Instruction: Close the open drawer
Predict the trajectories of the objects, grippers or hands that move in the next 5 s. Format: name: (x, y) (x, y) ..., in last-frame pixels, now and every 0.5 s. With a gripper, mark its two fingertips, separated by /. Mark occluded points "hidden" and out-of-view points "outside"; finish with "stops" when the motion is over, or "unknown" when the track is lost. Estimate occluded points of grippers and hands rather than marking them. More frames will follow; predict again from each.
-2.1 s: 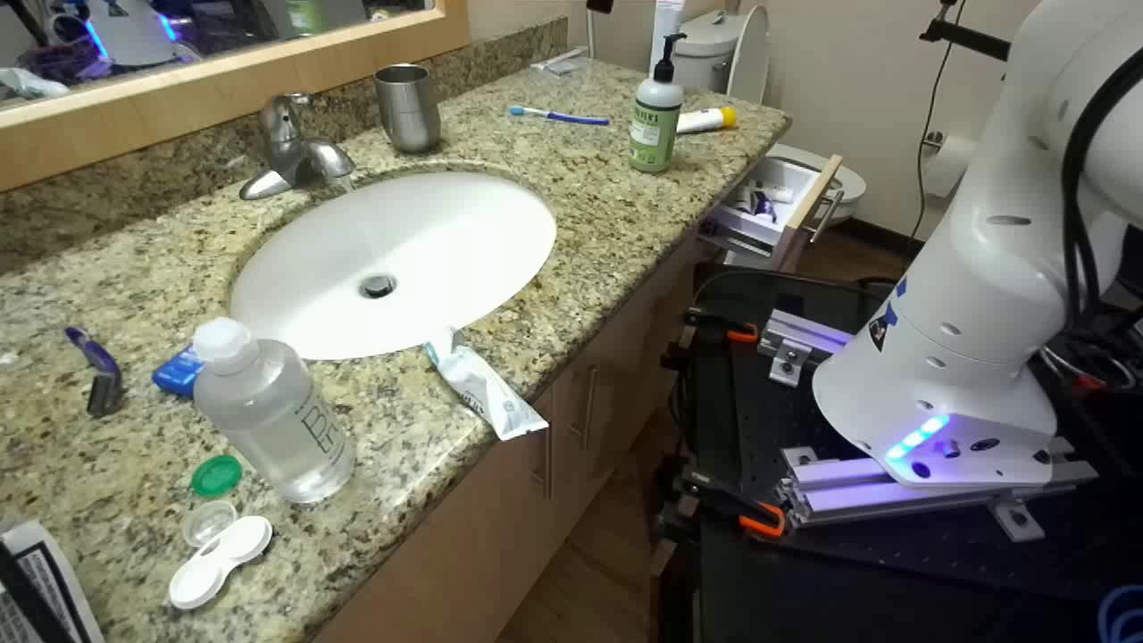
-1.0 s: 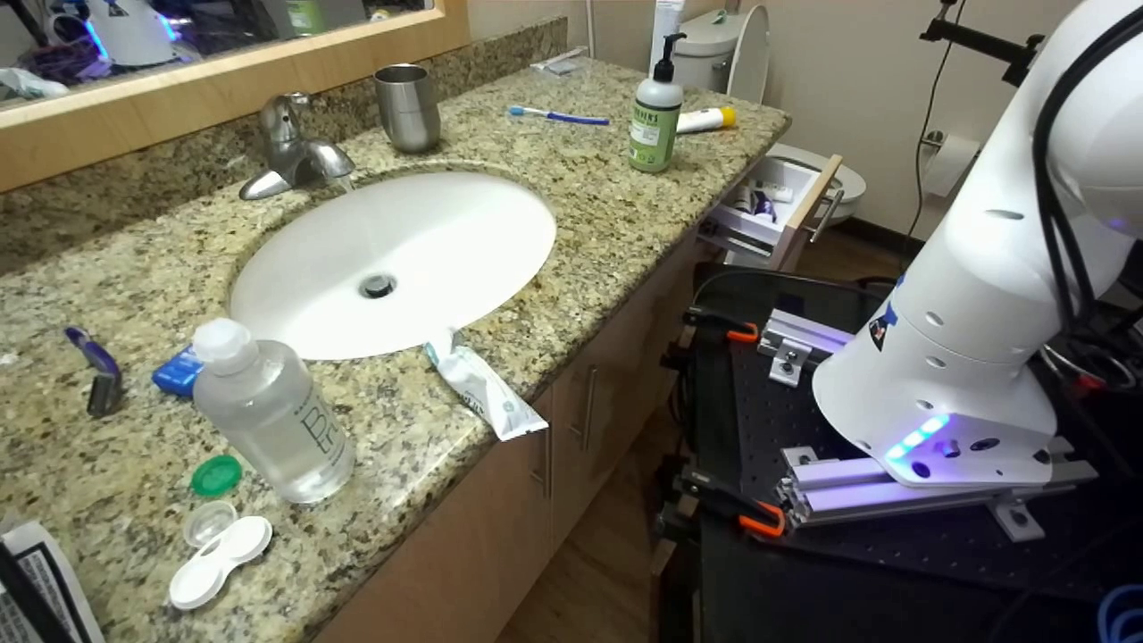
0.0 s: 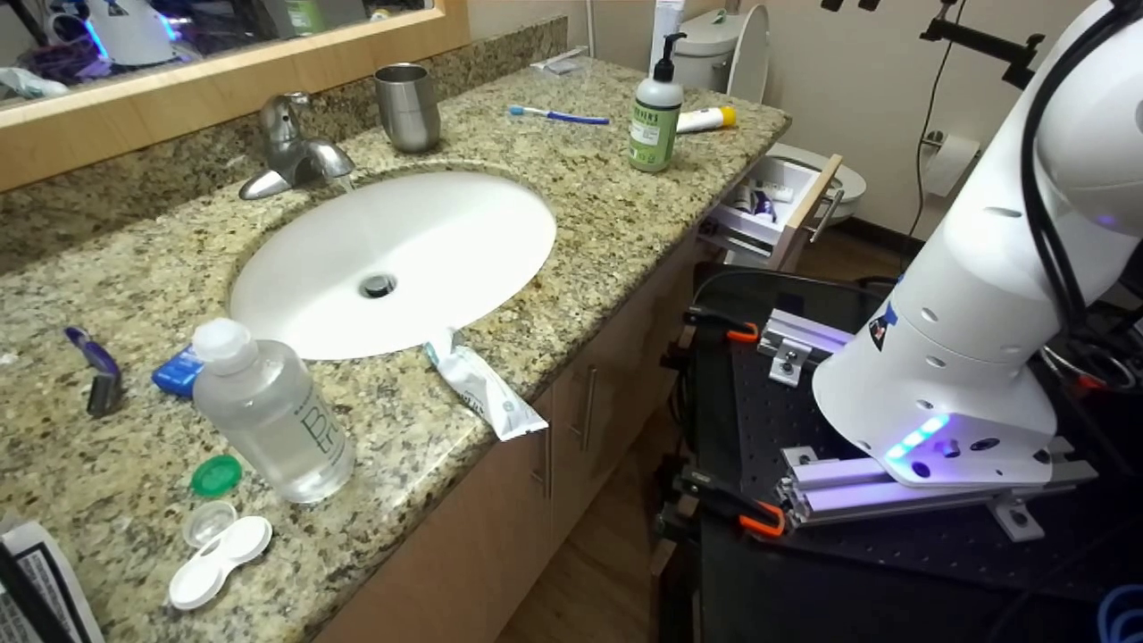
wooden drawer with white interior: (766, 202) (766, 202) (766, 202) (766, 202) (766, 202) (766, 202) (764, 202) (751, 198) (736, 195) stops
gripper: (863, 7)/(831, 9) (900, 70)/(853, 82) (881, 146)/(828, 156) (884, 166)/(827, 176) (885, 166)/(827, 171) (910, 185)/(851, 180) (893, 196)/(835, 190) (867, 194)/(810, 190) (849, 192)/(795, 184) (821, 190)/(772, 175) (811, 192)/(766, 173)

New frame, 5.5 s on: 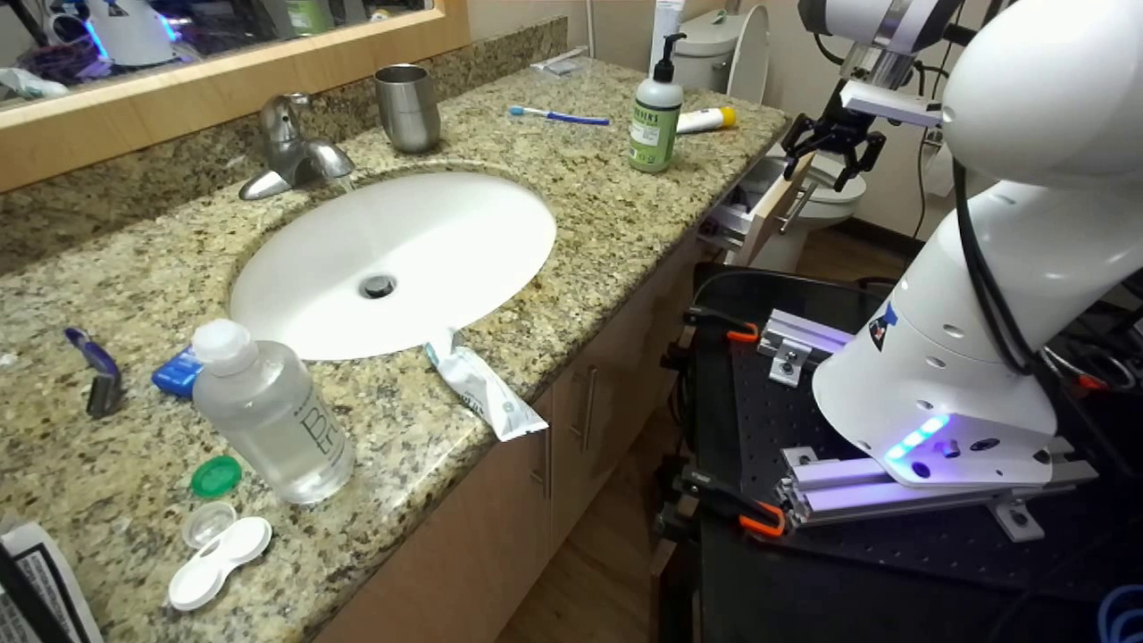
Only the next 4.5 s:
wooden drawer with white interior: (732, 193) (749, 197) (765, 202) (779, 205) (780, 205) (777, 204) (725, 191) (713, 188) (701, 185) (689, 182)
gripper: (835, 189)/(790, 180) (874, 176)/(833, 181) (874, 169)/(835, 181) (896, 172)/(861, 185) (923, 179)/(886, 191) (919, 179)/(882, 190) (829, 181)/(791, 190) (818, 183)/(782, 195) (802, 164)/(766, 172) (832, 183)/(796, 192)

